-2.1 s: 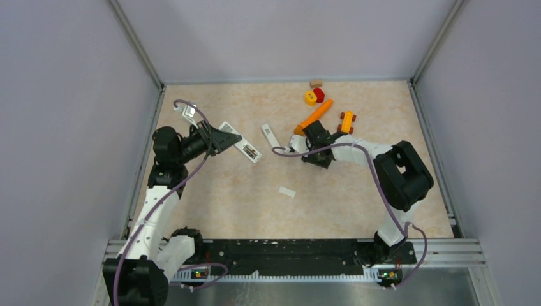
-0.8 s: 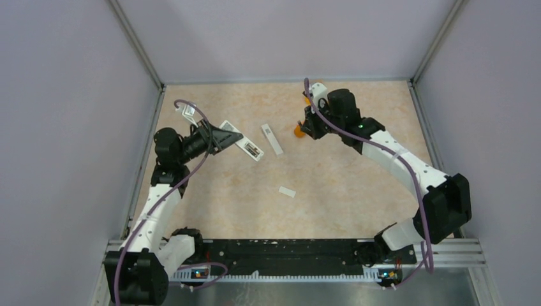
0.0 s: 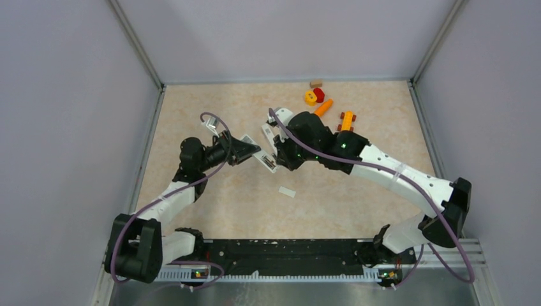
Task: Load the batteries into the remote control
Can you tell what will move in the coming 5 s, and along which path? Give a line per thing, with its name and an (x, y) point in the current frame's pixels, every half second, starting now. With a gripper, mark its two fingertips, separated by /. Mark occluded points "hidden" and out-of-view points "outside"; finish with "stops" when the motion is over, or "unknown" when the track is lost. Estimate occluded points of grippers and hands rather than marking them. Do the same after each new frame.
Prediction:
white remote control: (259, 154) (259, 154) (259, 154) (259, 154) (258, 152) (257, 149) (255, 143) (253, 139) stops
small dark battery: (275, 158) (267, 159) (267, 160) (268, 160) hidden (268, 156) (266, 150) (264, 146) stops
robot's left gripper: (259, 148)/(260, 147) (259, 148)/(260, 146) (259, 148)/(260, 146) (259, 148)/(260, 146) (258, 148)/(259, 146) (256, 144)/(256, 142) (254, 136)/(252, 133) (253, 134)/(251, 131) (252, 134)/(250, 131) (250, 131)/(248, 129) (250, 134)/(250, 133)
robot's right gripper: (278, 160)/(278, 160) (273, 165)/(274, 164) (273, 165)/(275, 162) (270, 160)/(272, 158) (263, 162)/(277, 151) (276, 148)/(293, 146) (273, 144)/(283, 146) (271, 145)/(276, 146) (267, 144)/(270, 145) stops

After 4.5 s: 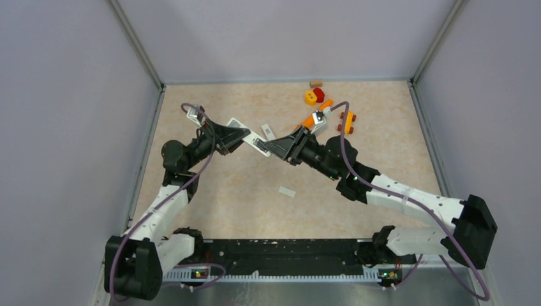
white remote control: (249, 137) (249, 139) (247, 141) (241, 147) (234, 153) (230, 155) (229, 155) (230, 156) (233, 157) (245, 159) (250, 160)
small dark battery: (260, 145) (260, 147) (258, 149) (251, 154) (245, 159) (240, 161) (240, 161) (240, 162) (243, 163) (255, 166) (260, 167)
robot's left gripper: (250, 131)/(249, 129) (250, 135)/(250, 133) (250, 137)/(250, 136) (243, 143)/(245, 141) (229, 152)/(231, 149) (227, 152)/(230, 149) (227, 153)/(229, 150) (228, 153)/(230, 151) (231, 153)/(233, 150) (244, 155)/(246, 154) (249, 155)/(251, 155)
robot's right gripper: (264, 143)/(268, 144) (263, 146)/(266, 147) (263, 143)/(273, 145) (275, 158)/(290, 146) (289, 200)/(301, 187) (291, 200)/(299, 188) (292, 197)/(296, 191) (290, 197)/(294, 190) (293, 194)/(295, 189) (287, 179)/(290, 175) (273, 173)/(276, 169)

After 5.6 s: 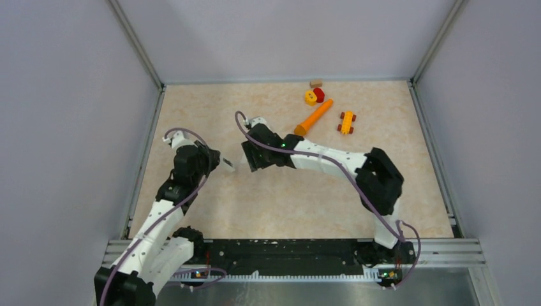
white remote control: (218, 158) (208, 161) (208, 163) (211, 163) (221, 165) (226, 167) (216, 167) (216, 167) (216, 168) (228, 173) (249, 179)
small white battery cover: (245, 161) (243, 157) (243, 157) (244, 156) hidden (262, 172) (262, 172) (262, 172) (262, 173) (274, 177) (292, 182)
small dark battery: (227, 162) (218, 164) (218, 166) (221, 167) (231, 170) (236, 172) (226, 171) (226, 172) (227, 172) (238, 177) (258, 183)
robot's left gripper: (214, 155)/(218, 152) (203, 160)/(207, 157) (202, 160)/(205, 157) (206, 163)/(209, 160) (220, 160)/(223, 157) (218, 162)/(221, 159) (211, 164)/(215, 162) (211, 165)/(215, 162) (213, 165)/(216, 163) (222, 167)/(225, 165) (251, 178)/(254, 176)
robot's right gripper: (251, 165)/(265, 159) (239, 152)/(255, 151) (244, 155)/(256, 153) (247, 163)/(255, 158) (270, 177)/(275, 173) (259, 166)/(274, 159) (254, 167)/(268, 162) (256, 165)/(263, 163) (257, 167)/(267, 164) (263, 166)/(269, 165) (294, 175)/(300, 174)

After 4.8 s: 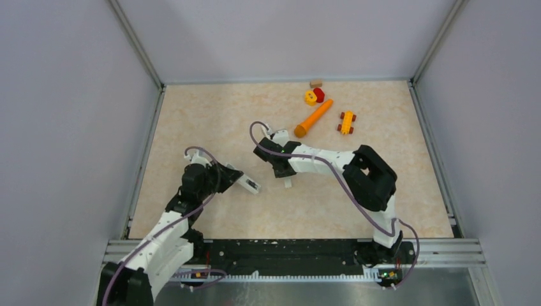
white remote control: (243, 178) (261, 179) (268, 182) stops
small white battery cover: (287, 181) (301, 184) (305, 185) (303, 185) (296, 182) (287, 175) (284, 170) (281, 156) (278, 142) (281, 136) (283, 140)
small dark battery: (252, 183) (271, 183) (278, 186) (278, 189) (278, 189) hidden (278, 189) stops
robot's left gripper: (239, 175)/(242, 172) (266, 179)/(269, 176) (263, 184)/(268, 177) (252, 193)/(261, 180) (263, 181)/(276, 177) (282, 182)/(292, 180) (289, 181)/(289, 181) (280, 163)/(280, 163) (276, 135)/(276, 135) (281, 131)/(281, 131) (271, 120)/(286, 141)
robot's right gripper: (284, 172)/(289, 171) (305, 177)/(311, 176) (302, 175)/(308, 174) (299, 175)/(305, 174) (294, 175)/(300, 174) (284, 168)/(290, 168) (279, 166)/(289, 167) (286, 142)/(306, 149) (287, 125)/(296, 137) (285, 131)/(289, 137) (286, 138)/(286, 139)

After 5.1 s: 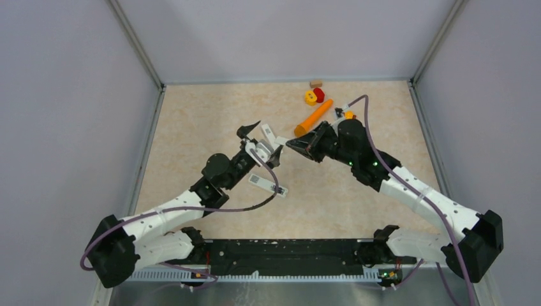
small white battery cover: (284, 141) (292, 157) (289, 181) (283, 191) (279, 189) stops
robot's left gripper: (262, 121)/(282, 142) (252, 142)/(270, 145) (245, 171)/(259, 161) (238, 183)/(251, 173) (238, 185)/(249, 176) (238, 185)/(249, 177) (239, 185)/(249, 177) (239, 185)/(249, 178) (240, 185)/(249, 177) (243, 184)/(252, 178) (245, 185)/(253, 178)
robot's right gripper: (289, 143)/(289, 143) (301, 160)/(302, 160) (287, 188)/(287, 188) (280, 188)/(281, 188) (277, 186)/(278, 187) (277, 187)/(278, 187) (279, 188)/(279, 188) stops

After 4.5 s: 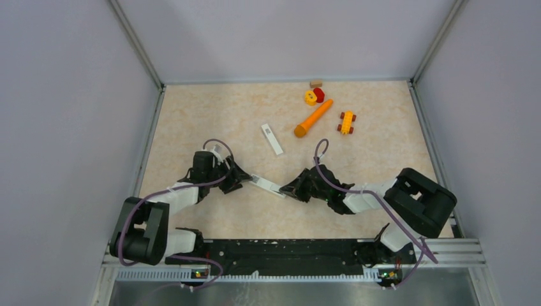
white remote control: (268, 185) (268, 185) (268, 186) (268, 186) (267, 186) (267, 186) (266, 186) (266, 186) (266, 186) (265, 180) (260, 171)
robot's left gripper: (243, 185)/(252, 178) (245, 185)/(253, 178) (244, 185)/(252, 178) (241, 184)/(250, 177) (238, 180)/(247, 173) (242, 180)/(249, 175) (247, 181)/(250, 178) (240, 172)/(249, 165) (214, 161)/(232, 150) (196, 162)/(216, 150) (189, 165)/(210, 152)
robot's right gripper: (281, 189)/(281, 190) (280, 190)/(282, 192) (279, 189)/(285, 193) (284, 192)/(289, 195) (286, 192)/(288, 193) (285, 192)/(286, 193) (284, 192)/(285, 192) (283, 185)/(290, 188) (269, 179)/(288, 169) (267, 193)/(274, 184) (258, 176)/(265, 172)

